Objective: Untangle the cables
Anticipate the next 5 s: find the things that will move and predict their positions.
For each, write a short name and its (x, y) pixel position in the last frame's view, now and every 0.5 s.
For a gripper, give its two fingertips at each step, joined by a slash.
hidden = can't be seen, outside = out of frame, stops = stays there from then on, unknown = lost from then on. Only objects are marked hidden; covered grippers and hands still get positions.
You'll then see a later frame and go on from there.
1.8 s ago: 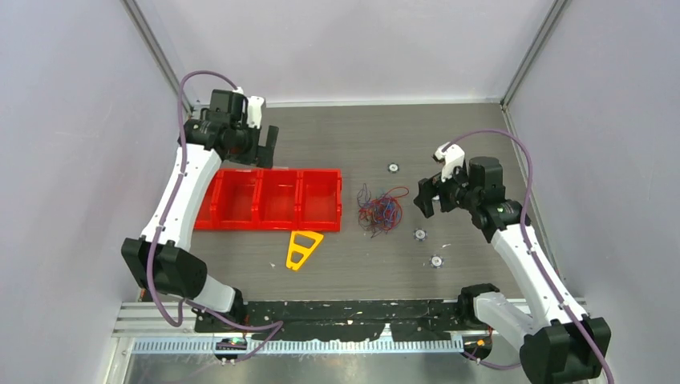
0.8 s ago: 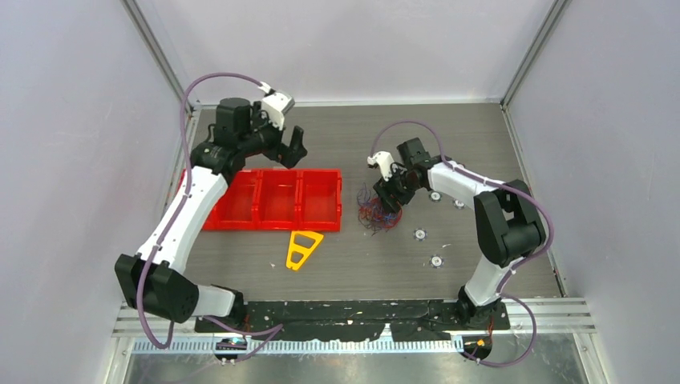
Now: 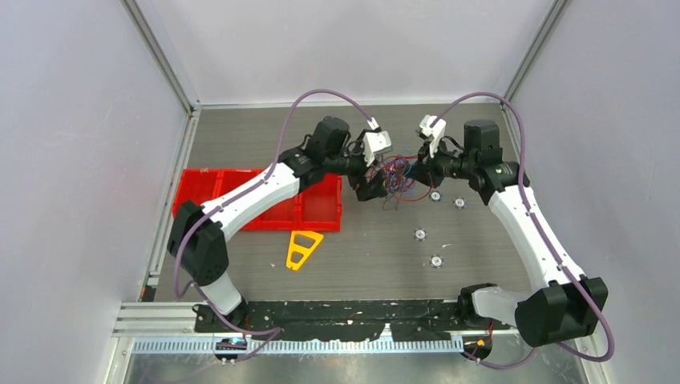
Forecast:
tangled red and blue cable bundle: (398, 179) (406, 170) (427, 176) (448, 182) (447, 187) (446, 187) (441, 166) (437, 186) (428, 188) stops
thin brown cable: (396, 181) (402, 170) (406, 150) (411, 131) (404, 137) (407, 136) (419, 153) (436, 170) (434, 172) (430, 171) (428, 170)
thin brown cable: (398, 180) (406, 170) (426, 173) (446, 177) (447, 184) (446, 185) (441, 160) (441, 171) (434, 173) (430, 173) (428, 174)
thin red cable: (404, 179) (412, 173) (432, 177) (452, 181) (449, 186) (448, 187) (443, 165) (436, 180) (425, 183) stops
robot's left gripper: (379, 166)/(388, 193) (373, 175)/(373, 175) (366, 160)/(366, 160) (356, 79)/(356, 80) (374, 84)/(374, 84) (378, 84)/(379, 85) (362, 143)/(362, 143) (373, 132)/(382, 158) (409, 148)/(411, 165) (420, 151)/(421, 164) (426, 147)/(429, 158)
robot's right gripper: (405, 172)/(406, 171) (431, 165)/(432, 164) (448, 169)/(449, 169) (482, 181)/(483, 181) (459, 170)/(480, 164) (414, 169)/(433, 153) (440, 138)/(441, 138) (435, 139)/(436, 138) (429, 137)/(430, 137) (426, 134)/(427, 134) (426, 132)/(427, 131)

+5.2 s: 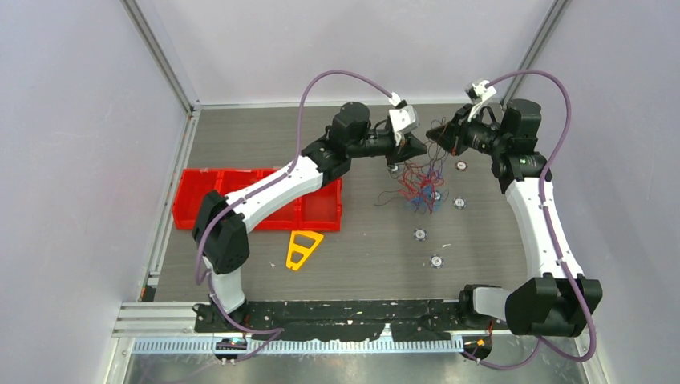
tangled red and blue cable bundle: (423, 189) (421, 205) stops
thin brown cable: (427, 170) (413, 115) (365, 56) (286, 125) (200, 134) (184, 140) (174, 151) (185, 157) (193, 179) (197, 198) (197, 201)
thin brown cable: (427, 174) (427, 182) (425, 182) (425, 182) (425, 182) (425, 182) (425, 182) (425, 182) (424, 184) stops
thin red cable: (422, 185) (421, 202) stops
robot's left gripper: (427, 150)/(428, 151) (400, 72)/(400, 72) (353, 6)/(353, 6) (261, 76)/(262, 76) (179, 112)/(179, 112) (169, 123)/(170, 123) (154, 112)/(154, 112) (159, 119)/(160, 119) (178, 160)/(179, 160) (200, 183)/(201, 182) (184, 137)/(216, 146)
robot's right gripper: (427, 133)/(428, 133) (432, 173)/(433, 172) (442, 182)/(443, 182) (440, 180)/(441, 179) (439, 181)/(440, 180) (439, 182)/(440, 182) (439, 183)/(440, 182) (439, 184)/(440, 183) (438, 187)/(439, 187) (437, 190)/(438, 190) (423, 187)/(436, 180)

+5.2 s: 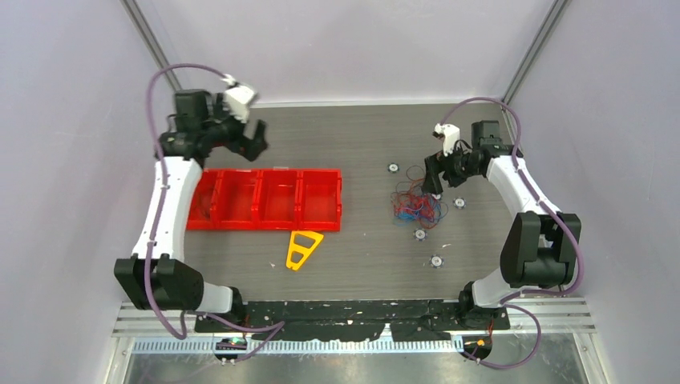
thin brown cable: (419, 187) (412, 188) (412, 188) (409, 192) (408, 194) (408, 194) (397, 178) (368, 147) (321, 122) (249, 106) (165, 84)
robot's left gripper: (243, 127)/(269, 145) (358, 167)/(370, 181) (387, 179)/(401, 189) (391, 188)/(391, 188) (388, 183)/(388, 184) (377, 187)/(392, 195) (383, 191)/(384, 191) (328, 105)/(328, 105) (247, 78)/(248, 78) (173, 64)/(174, 64) (107, 31)/(108, 31)
robot's right gripper: (423, 190)/(443, 178) (423, 207)/(438, 202) (424, 210)/(437, 206) (415, 200)/(435, 195) (416, 201)/(421, 200) (416, 201)/(420, 200) (417, 201)/(421, 200) (417, 194)/(421, 192) (422, 200)/(431, 197) (423, 203)/(437, 197) (427, 203)/(446, 196)

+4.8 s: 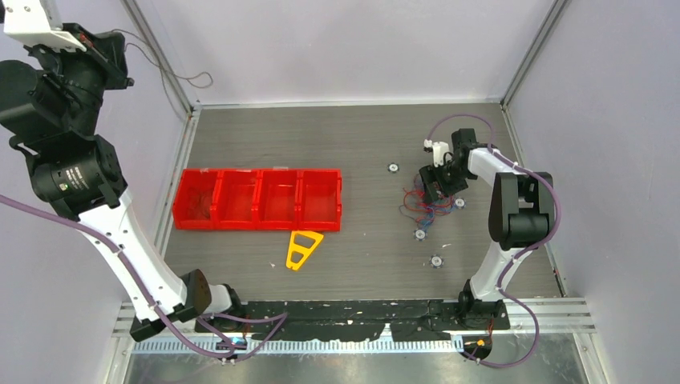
thin brown cable: (170, 75) (154, 105) (154, 138) (182, 177) (196, 190) (192, 187) (178, 186) (181, 191) (195, 193) (199, 199) (199, 201)
robot's left gripper: (117, 31)/(118, 31) (80, 56)/(81, 56) (122, 90)/(122, 90) (171, 154)/(171, 153) (194, 164)/(194, 164) (181, 155)/(181, 155) (146, 145)/(146, 145) (169, 161)/(170, 161) (193, 159)/(193, 159) (195, 170)/(196, 169) (189, 173)/(198, 173)

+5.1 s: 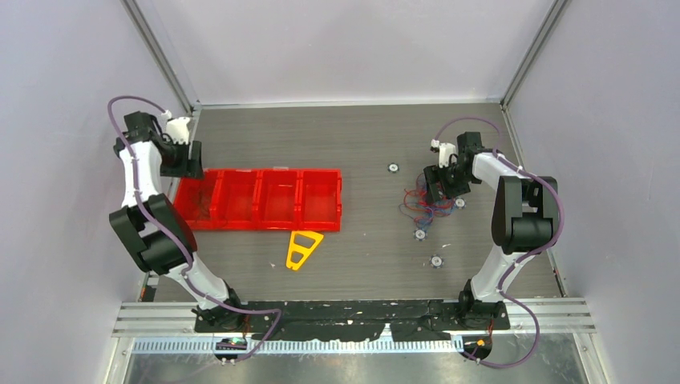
tangled red and blue cable bundle: (428, 202) (428, 202) (428, 202) (428, 202) (428, 202) (427, 203) (426, 206) (426, 202) (420, 186) (423, 196) (421, 196)
thin red cable: (426, 199) (426, 199) (426, 199) (426, 199) (426, 199) (426, 201) (426, 204) (426, 200) (420, 183) (424, 190) (424, 191)
robot's left gripper: (185, 175)/(204, 176) (203, 188)/(210, 205) (217, 212)/(219, 227) (206, 210)/(206, 210) (200, 187)/(200, 187) (200, 189)/(213, 196) (186, 147)/(216, 161) (335, 145)/(348, 171) (401, 159)/(403, 183) (425, 168)/(426, 186) (414, 185)/(414, 196)
robot's right gripper: (427, 203)/(446, 198) (427, 203)/(446, 198) (427, 203)/(446, 198) (427, 203)/(446, 198) (427, 203)/(446, 198) (426, 204)/(444, 200) (424, 205)/(441, 201) (435, 202)/(436, 202) (431, 179)/(432, 178) stops

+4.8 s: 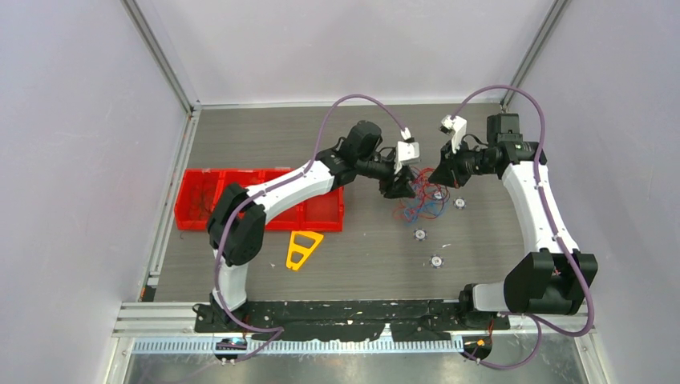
tangled red and blue cable bundle: (422, 196) (421, 196) (417, 199) (412, 197) (411, 180) (405, 190) (404, 188) (410, 190) (408, 192) (403, 190) (400, 180)
thin red cable: (424, 191) (423, 191) (419, 188) (419, 176) (419, 162) (416, 153) (418, 107) (405, 92) (390, 85) (378, 87) (377, 102)
robot's left gripper: (416, 182)/(417, 196) (412, 191)/(412, 191) (431, 157)/(431, 158) (437, 124)/(437, 124) (435, 121)/(436, 121) (436, 110)/(437, 110) (430, 36)/(431, 37) outside outside outside outside
robot's right gripper: (430, 179)/(431, 179) (429, 180)/(430, 179) (424, 190)/(432, 186) (432, 184)/(454, 177) (416, 178)/(435, 163) (402, 155)/(413, 151) (407, 166)/(414, 165) (416, 184)/(427, 186) (417, 185)/(433, 187) (393, 168)/(411, 153) (394, 158)/(394, 158)

